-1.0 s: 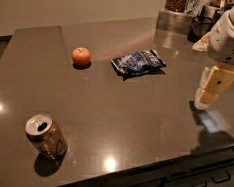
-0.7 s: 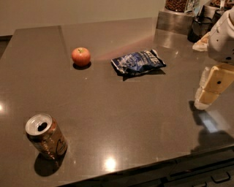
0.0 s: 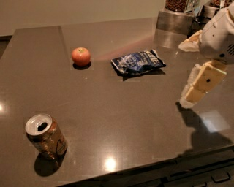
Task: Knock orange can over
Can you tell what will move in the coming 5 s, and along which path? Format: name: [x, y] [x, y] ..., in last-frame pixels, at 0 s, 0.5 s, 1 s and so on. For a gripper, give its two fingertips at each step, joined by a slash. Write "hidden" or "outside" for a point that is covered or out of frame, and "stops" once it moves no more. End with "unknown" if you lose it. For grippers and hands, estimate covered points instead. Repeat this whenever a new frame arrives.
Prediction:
orange soda can: [47, 137] [47, 137] [47, 137] [47, 137] [47, 137] [47, 136] [47, 135] [52, 128] [64, 111] [89, 93] [110, 81]
robot gripper: [185, 105]/[180, 47] [154, 111]/[148, 49] [112, 125]/[106, 58] [83, 146]/[78, 75] [57, 159]/[57, 87] [40, 163]/[44, 97] [37, 154]/[40, 107] [40, 141]/[43, 109] [54, 121]/[57, 92] [82, 101]/[82, 77] [106, 91]/[102, 69]

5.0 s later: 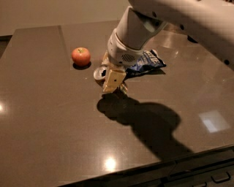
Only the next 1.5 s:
orange soda can: [110, 81] [116, 80] [119, 83] [116, 86]
robot gripper: [106, 91]/[102, 69] [113, 92]/[107, 68] [117, 96]/[107, 71] [116, 101]/[103, 76]

